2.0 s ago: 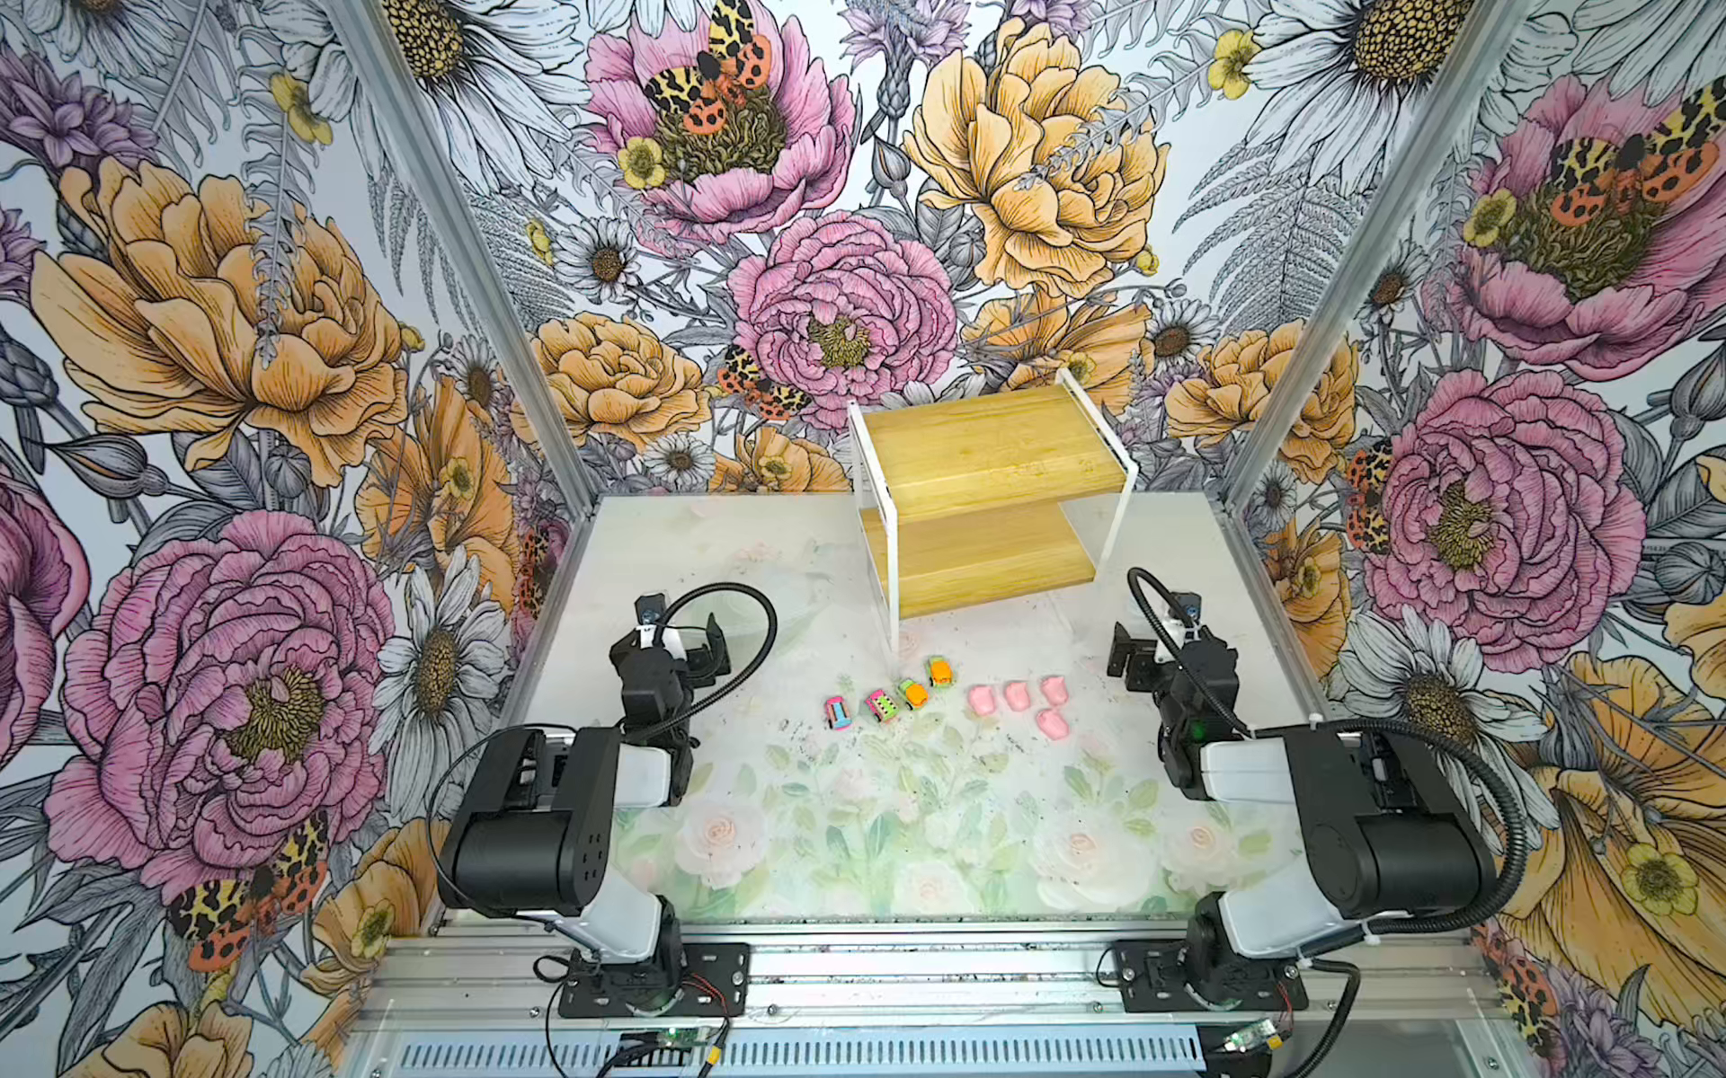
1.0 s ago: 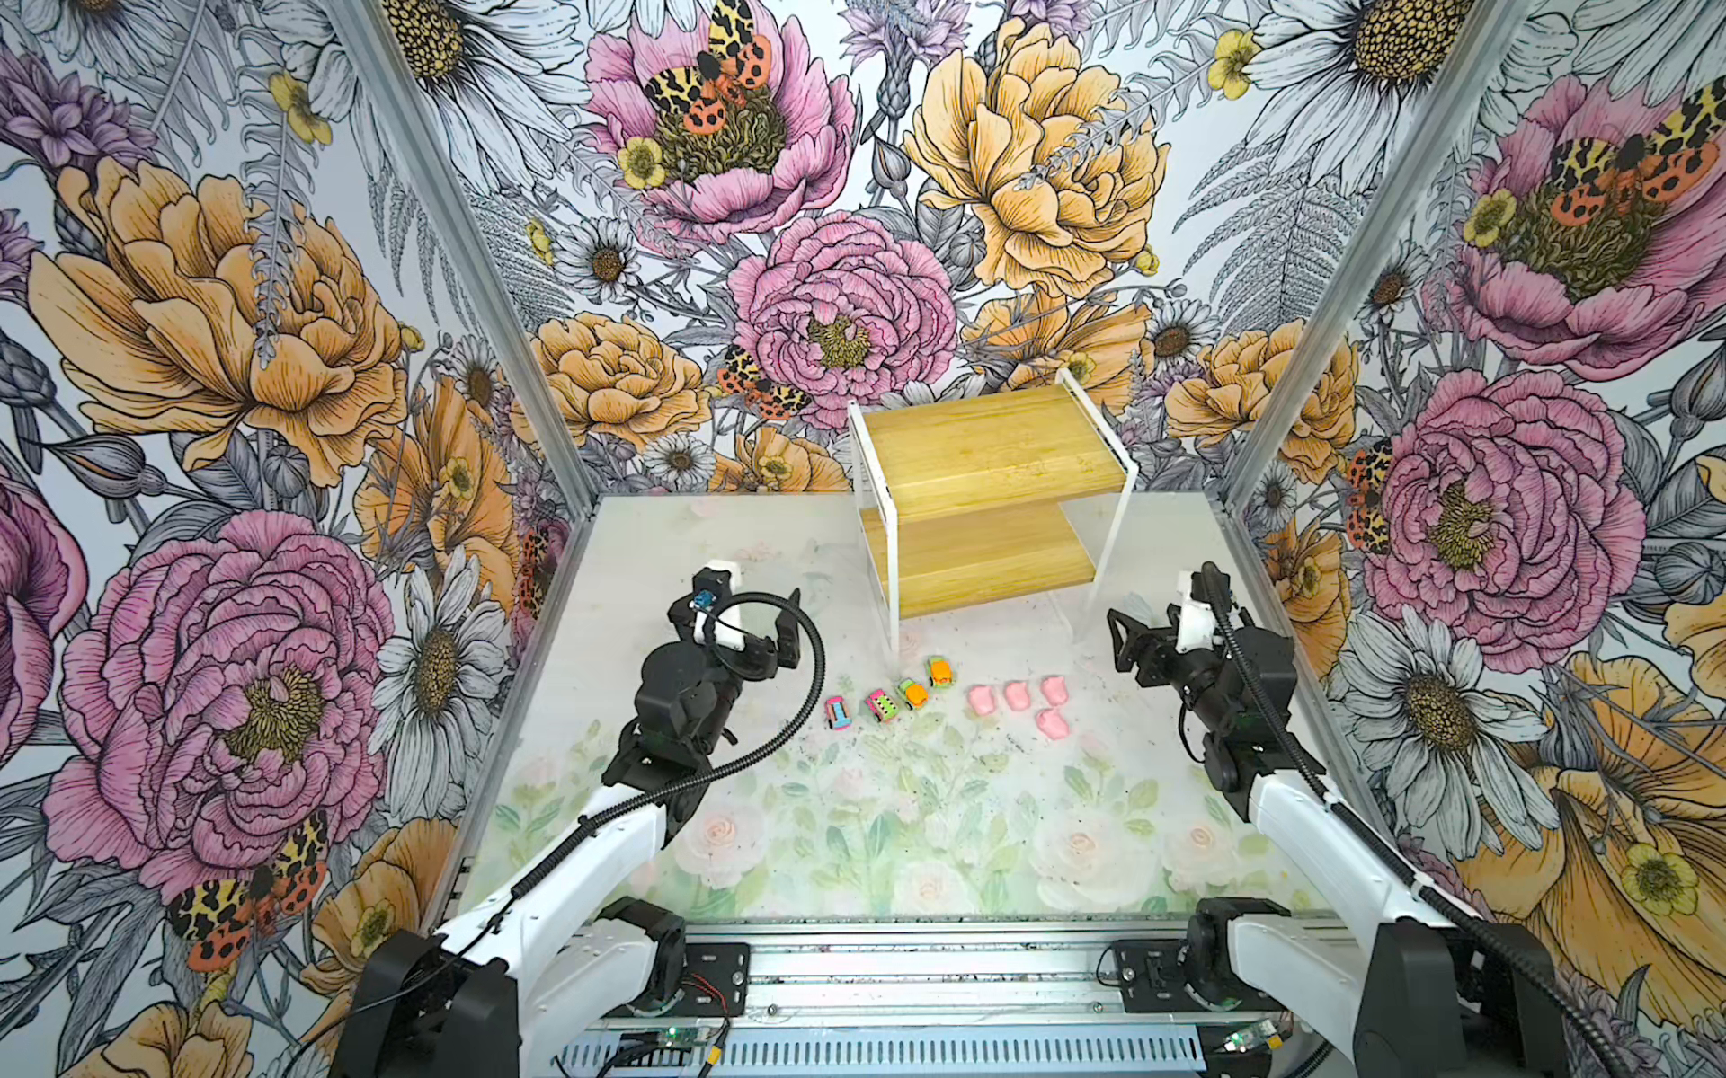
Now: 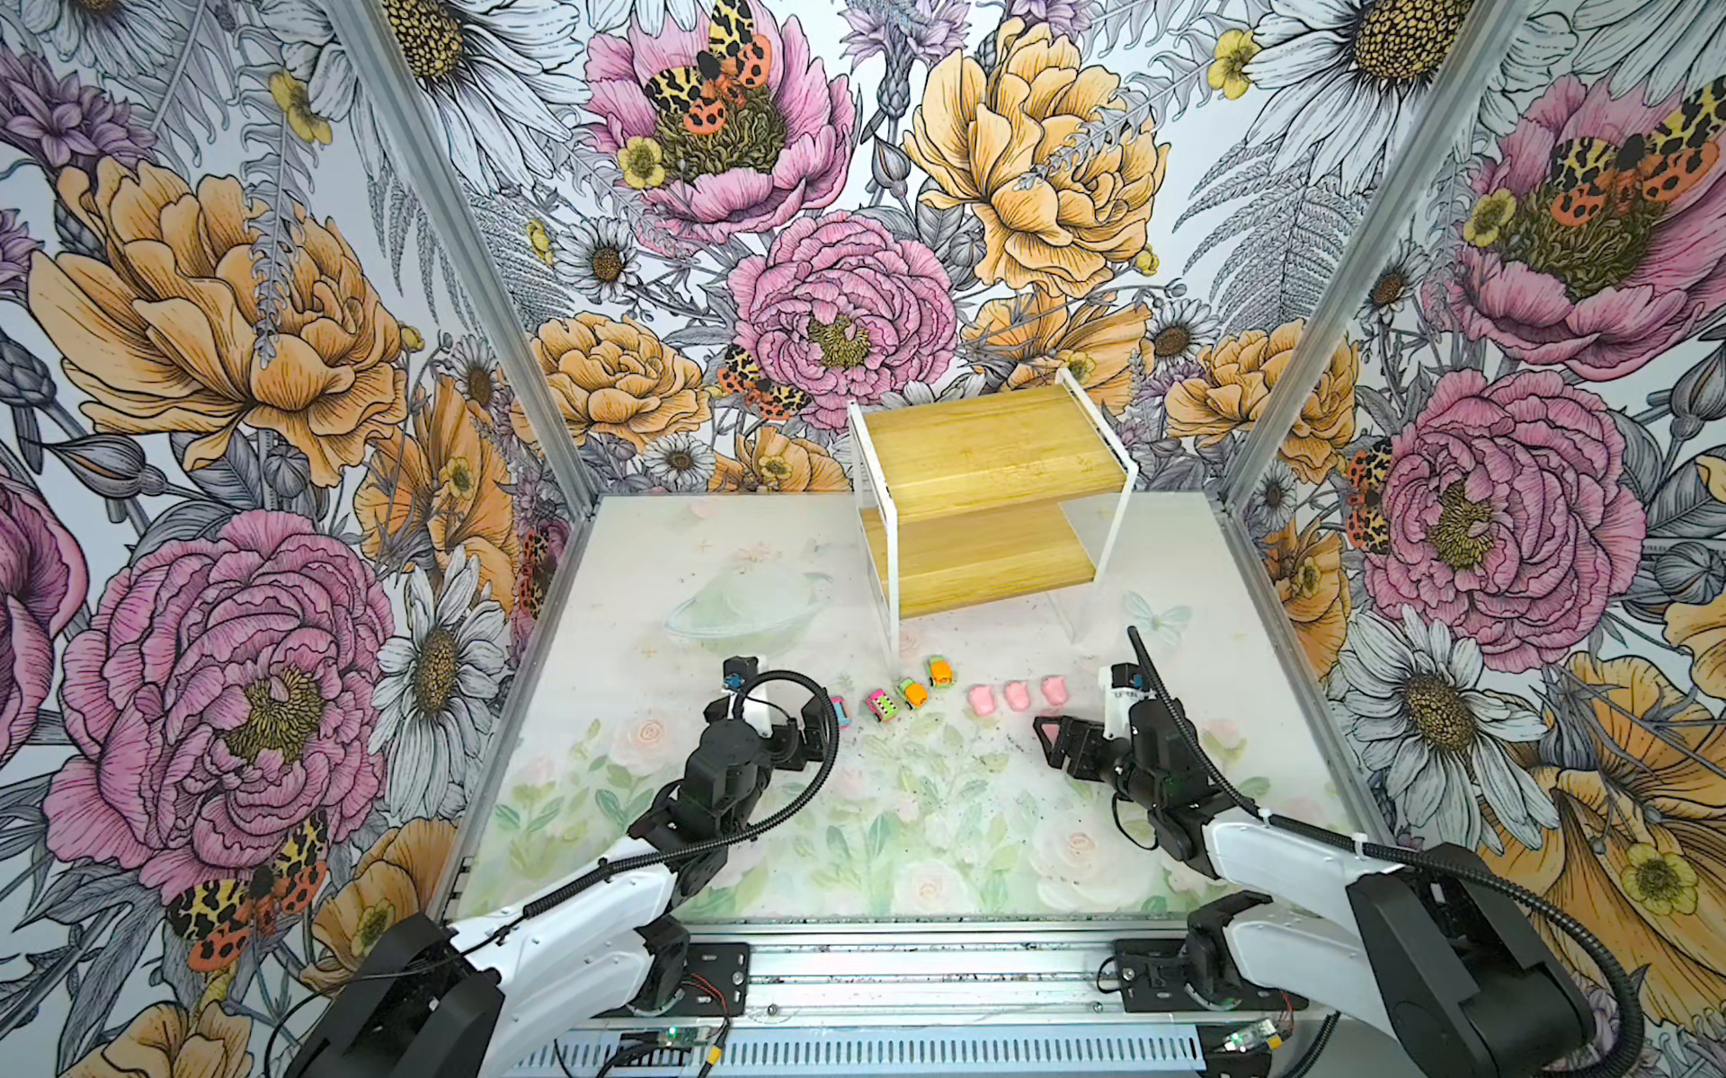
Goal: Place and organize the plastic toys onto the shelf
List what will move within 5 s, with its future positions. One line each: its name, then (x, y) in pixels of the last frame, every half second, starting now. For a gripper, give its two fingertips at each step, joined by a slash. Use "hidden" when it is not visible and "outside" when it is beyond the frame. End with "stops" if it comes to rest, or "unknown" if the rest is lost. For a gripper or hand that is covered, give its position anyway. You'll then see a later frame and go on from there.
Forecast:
pink toy pig: (1052, 725) (1052, 725) (1052, 725) hidden hidden hidden (1049, 722) (1047, 680) (1044, 623) (1054, 603) (1065, 584)
right gripper: (1033, 720)/(1082, 714) (1036, 714)/(1076, 709) (1030, 717)/(1071, 711) (1019, 720)/(1063, 717) (1019, 724)/(1063, 719) (1025, 725)/(1057, 721) (1029, 727)/(1056, 722) (1033, 687)/(1058, 681) (1036, 631)/(1060, 625) (1045, 611)/(1070, 607) (1055, 592)/(1079, 589)

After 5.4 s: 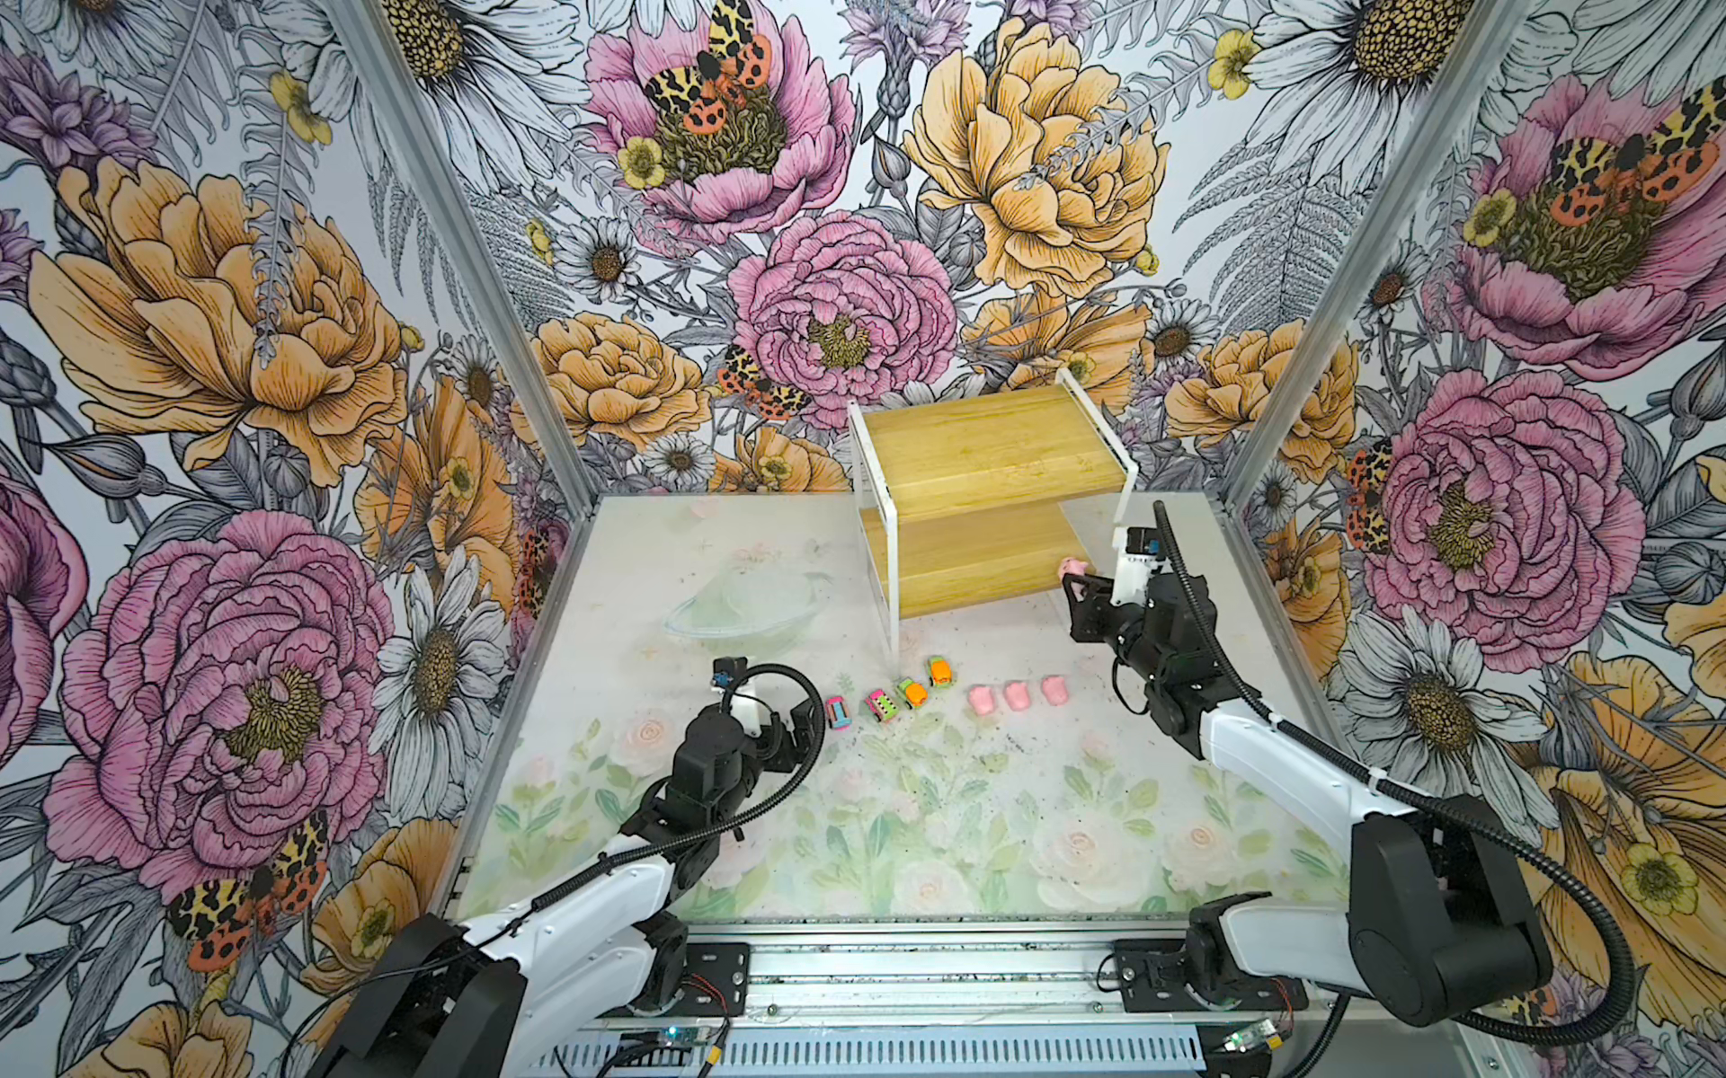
right gripper: (1063, 577)/(1087, 574) (1063, 568)/(1087, 565) (1063, 560)/(1087, 557) (1060, 556)/(1083, 555) (1058, 557)/(1082, 555) (1057, 558)/(1080, 555) (1052, 558)/(1080, 555) (1051, 567)/(1087, 564) (1054, 585)/(1098, 579) (1054, 656)/(1096, 656) (1050, 681)/(1089, 684)

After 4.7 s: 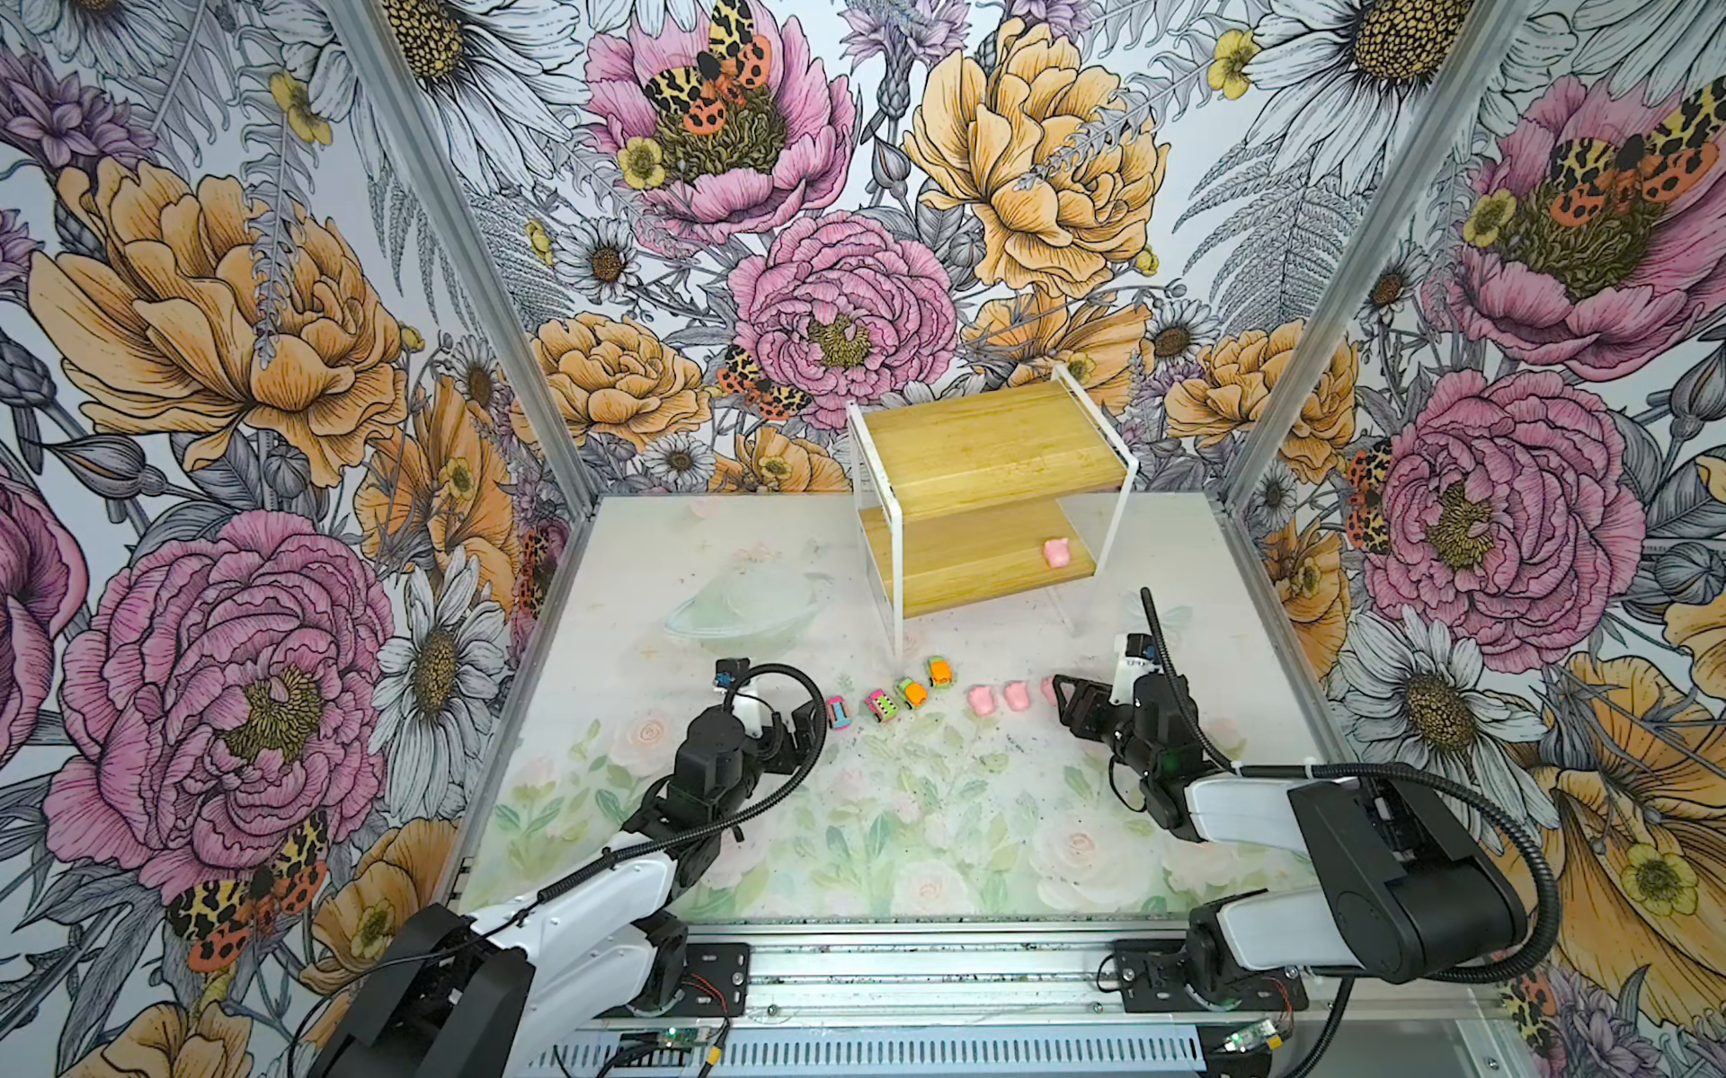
pink toy pig: (1054, 690) (1054, 690) (1054, 690) (1054, 690) (1052, 687) (1052, 687) (1052, 676) (1048, 633) (1030, 576) (1019, 552) (1016, 558)
right gripper: (1054, 679)/(1095, 682) (1048, 682)/(1085, 684) (1038, 681)/(1076, 681) (1036, 680)/(1072, 679) (1036, 685)/(1065, 682) (1041, 684)/(1065, 684) (1039, 675)/(1065, 675) (1037, 638)/(1062, 635) (1019, 581)/(1043, 579) (1009, 558)/(1033, 555) (1004, 563)/(1031, 561)

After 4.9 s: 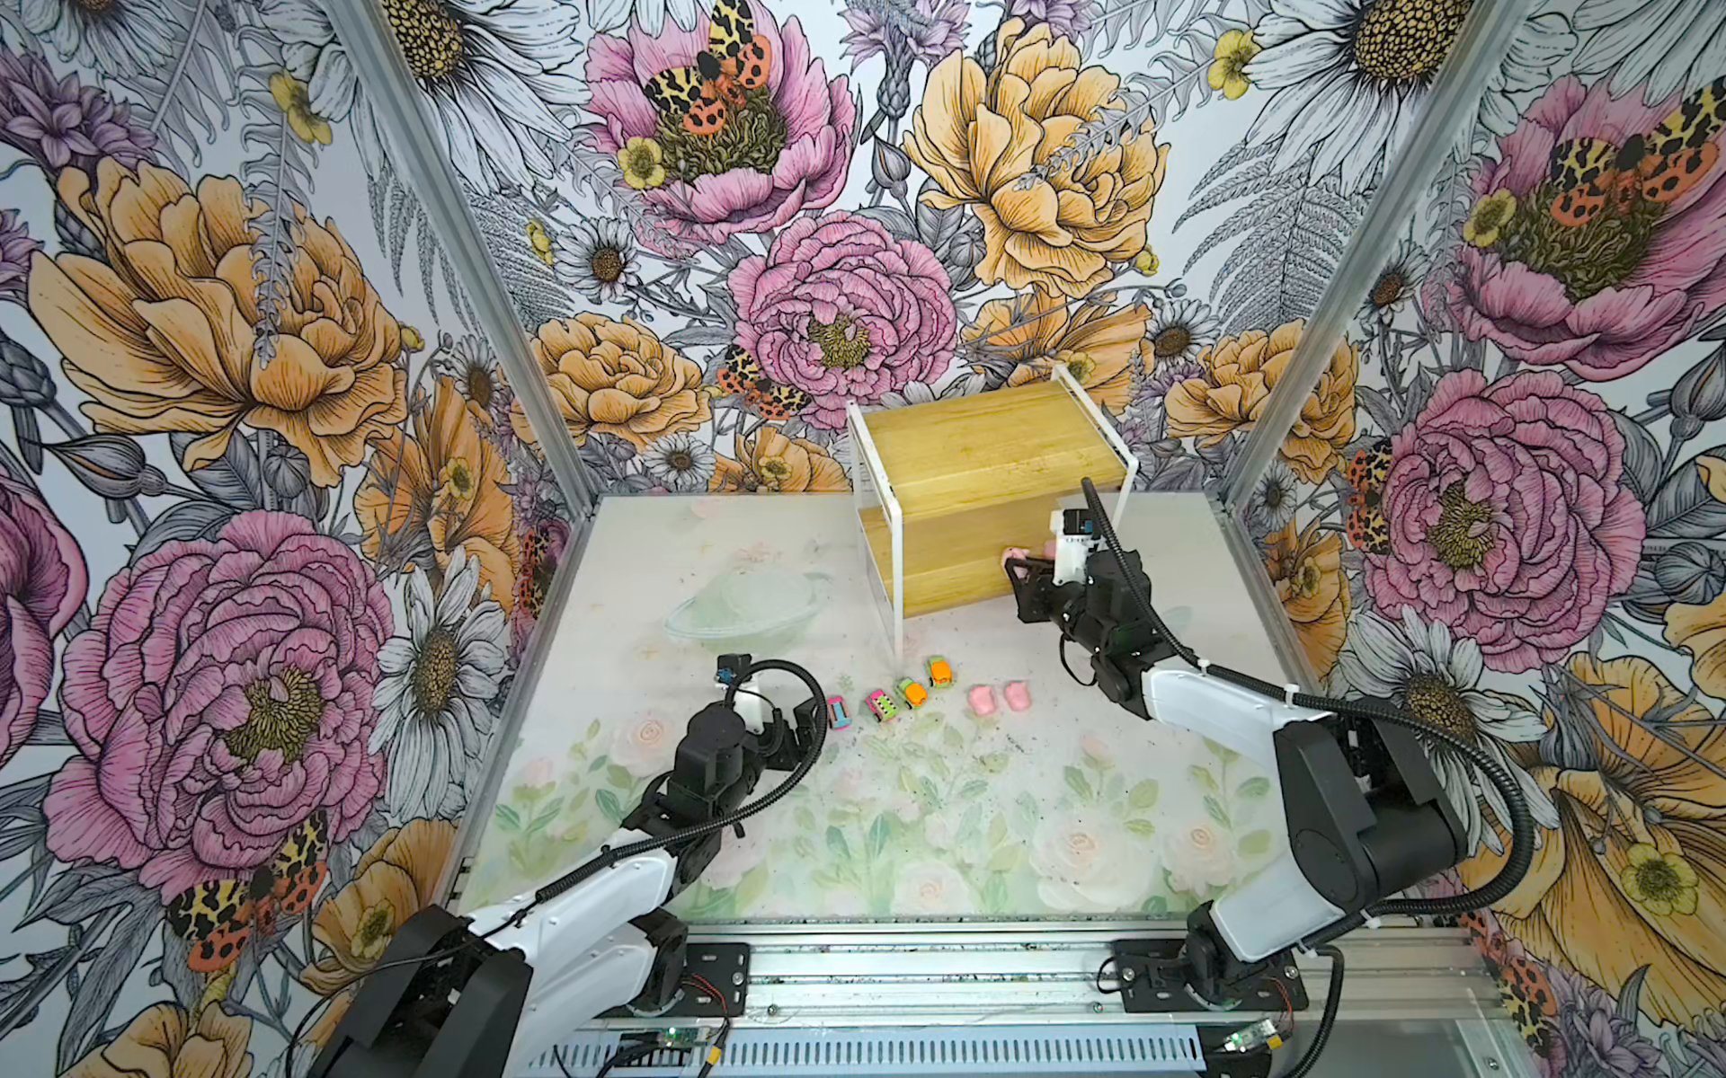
pink toy pig: (1017, 695) (1017, 695) (1017, 695) (1017, 695) (1017, 695) (1017, 695) (1017, 695) (1017, 693) (1019, 673) (1025, 636) (1007, 581)
left gripper: (758, 695)/(814, 698) (758, 695)/(814, 698) (758, 695)/(814, 701) (780, 693)/(835, 708) (804, 697)/(854, 722) (823, 701)/(869, 736) stops
right gripper: (1006, 563)/(1030, 561) (998, 563)/(1033, 561) (1001, 579)/(1044, 571) (1010, 649)/(1053, 643) (1010, 688)/(1051, 682) (1004, 699)/(1043, 693) (1006, 700)/(1040, 693) (1009, 699)/(1034, 692) (1014, 681)/(1033, 671) (1019, 644)/(1038, 636) (1002, 591)/(1021, 581)

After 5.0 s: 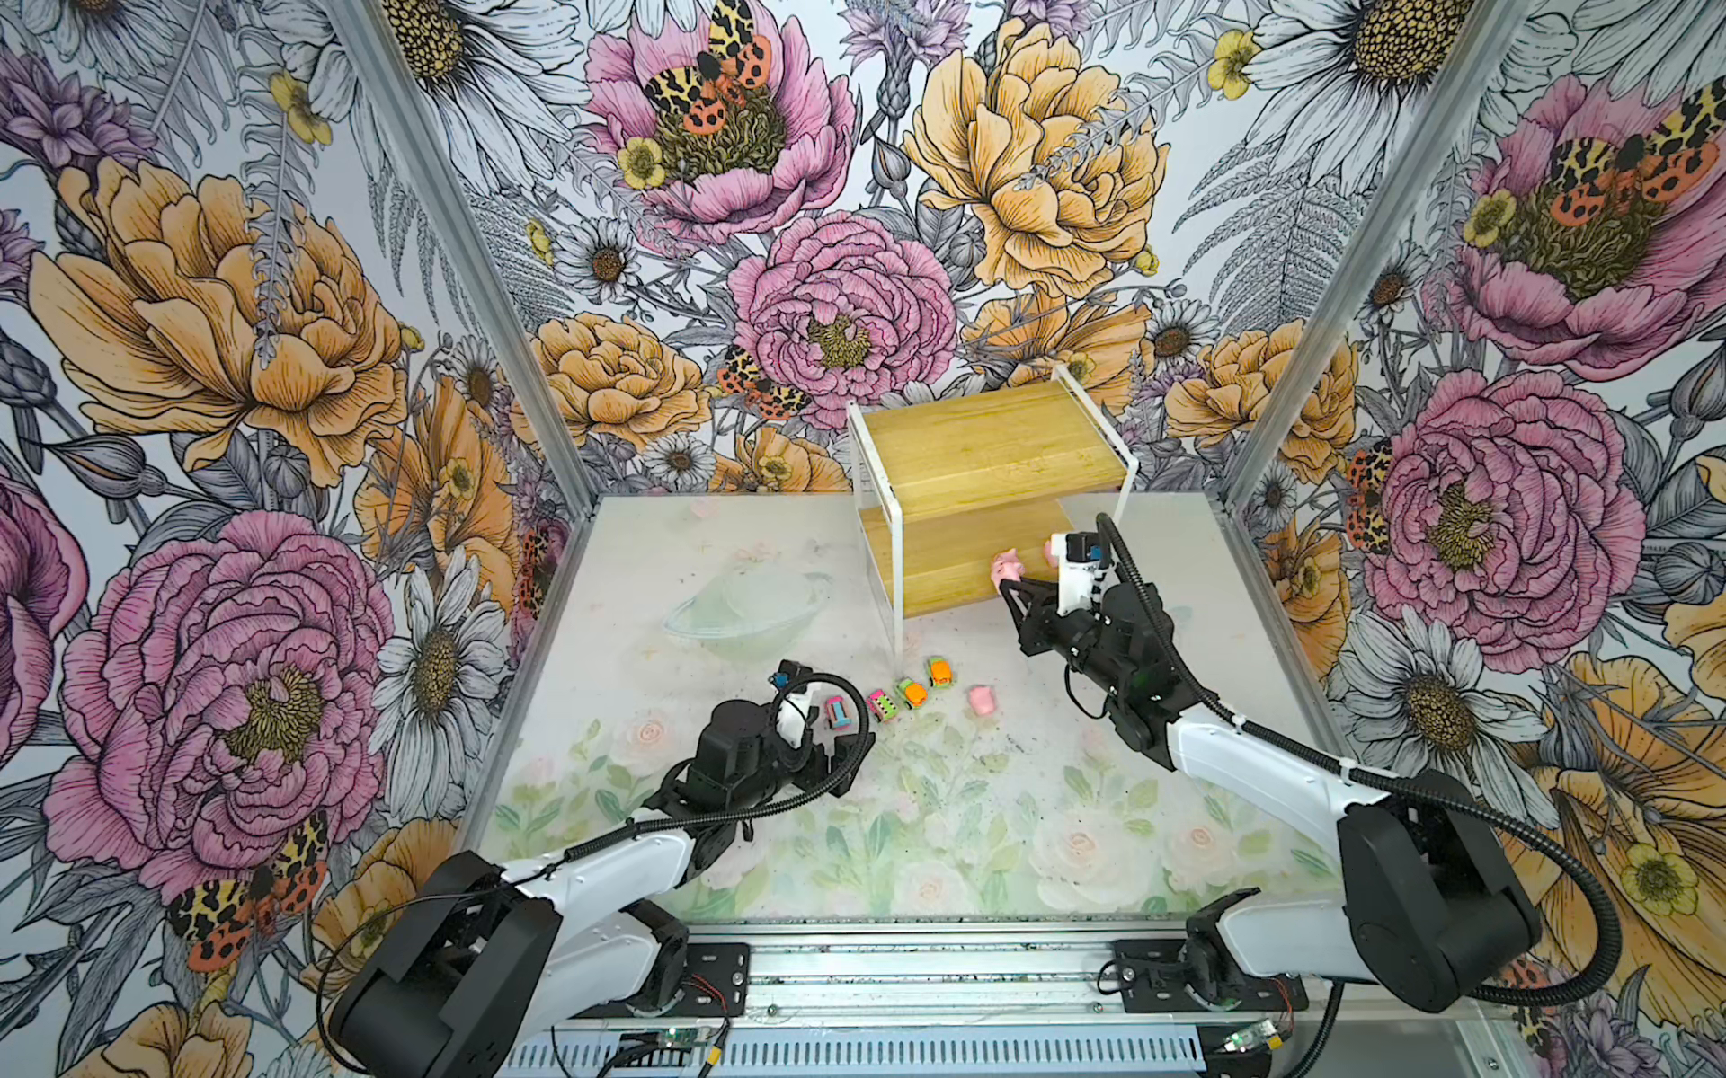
pink toy pig: (1006, 577) (974, 563) (976, 566) (971, 563) stops
right gripper: (1001, 588)/(1019, 577) (968, 574)/(987, 566) (970, 577)/(989, 566) (962, 574)/(984, 566) (957, 574)/(979, 569) (954, 577)/(978, 571) (949, 577)/(984, 571) (974, 652)/(1019, 641) (976, 730)/(1017, 720) (970, 716)/(1008, 705) (968, 709)/(1003, 698)

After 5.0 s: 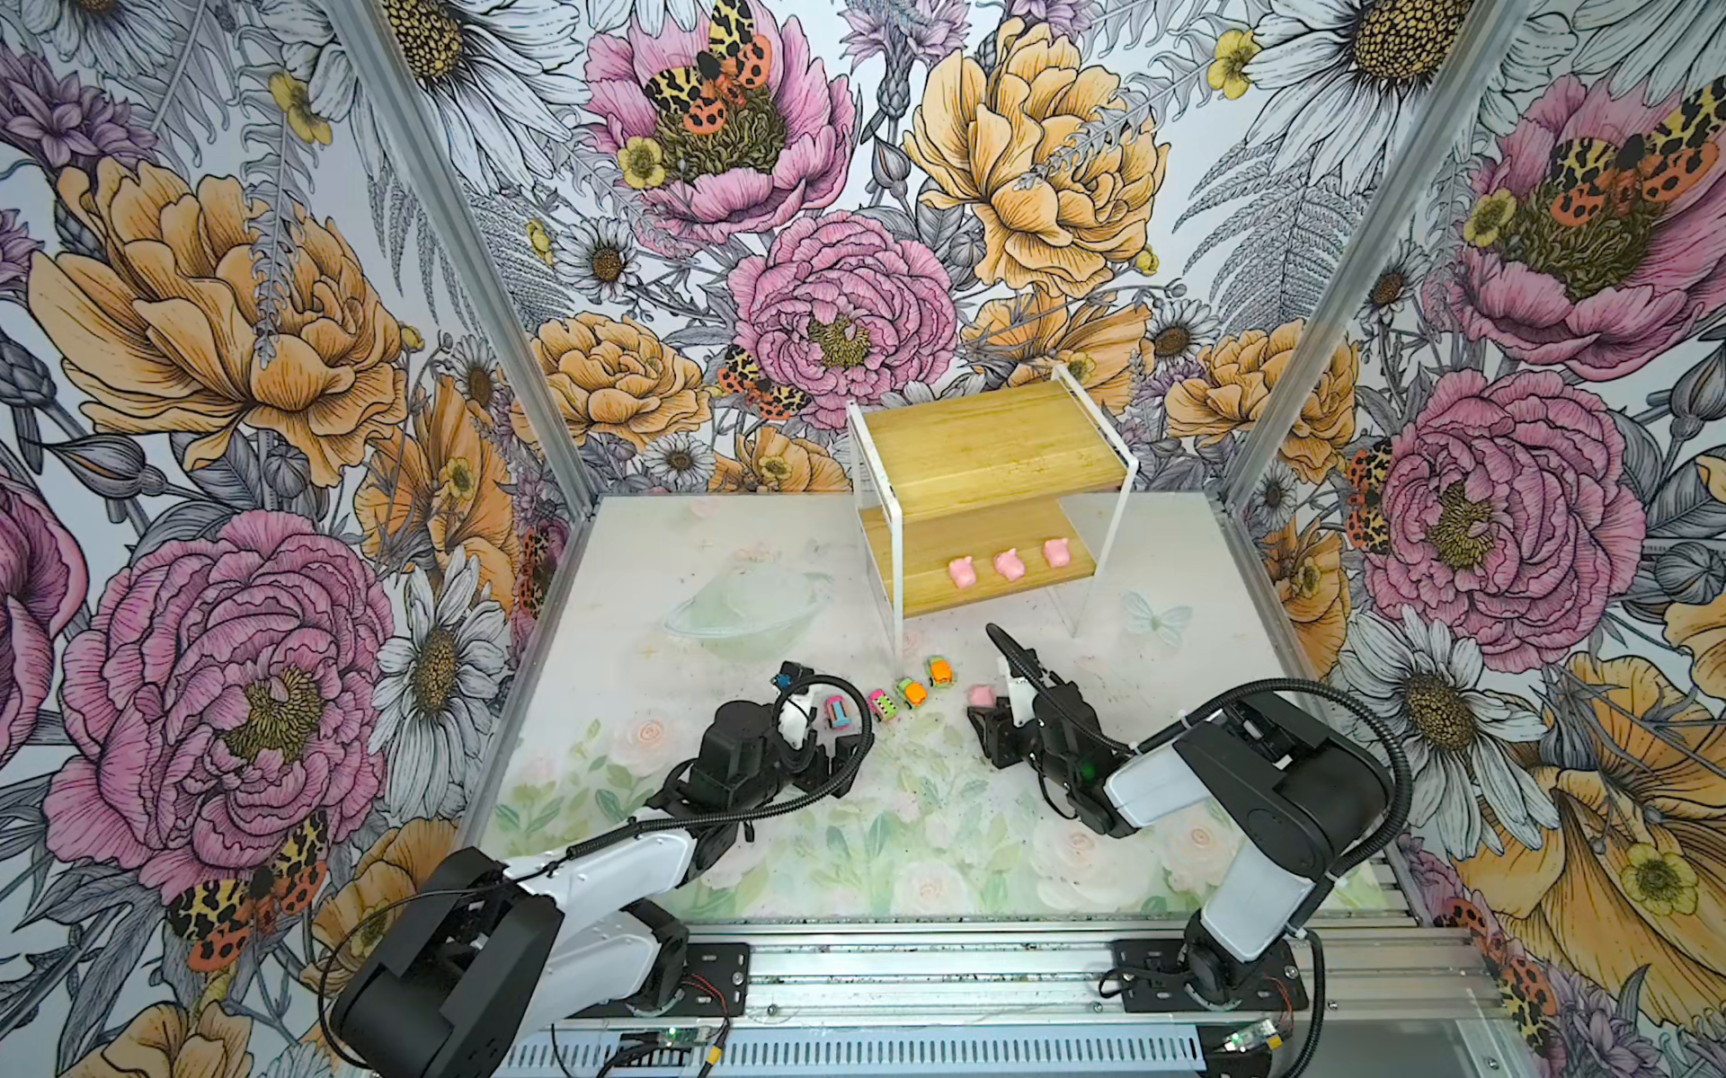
pink toy pig: (982, 698) (982, 698) (976, 695) (982, 644) (963, 579) (934, 573) (923, 571) stops
right gripper: (968, 709)/(1003, 698) (971, 706)/(998, 695) (971, 703)/(990, 693) (974, 652)/(995, 644) (957, 590)/(976, 579) (926, 581)/(947, 575) (913, 579)/(937, 574) stops

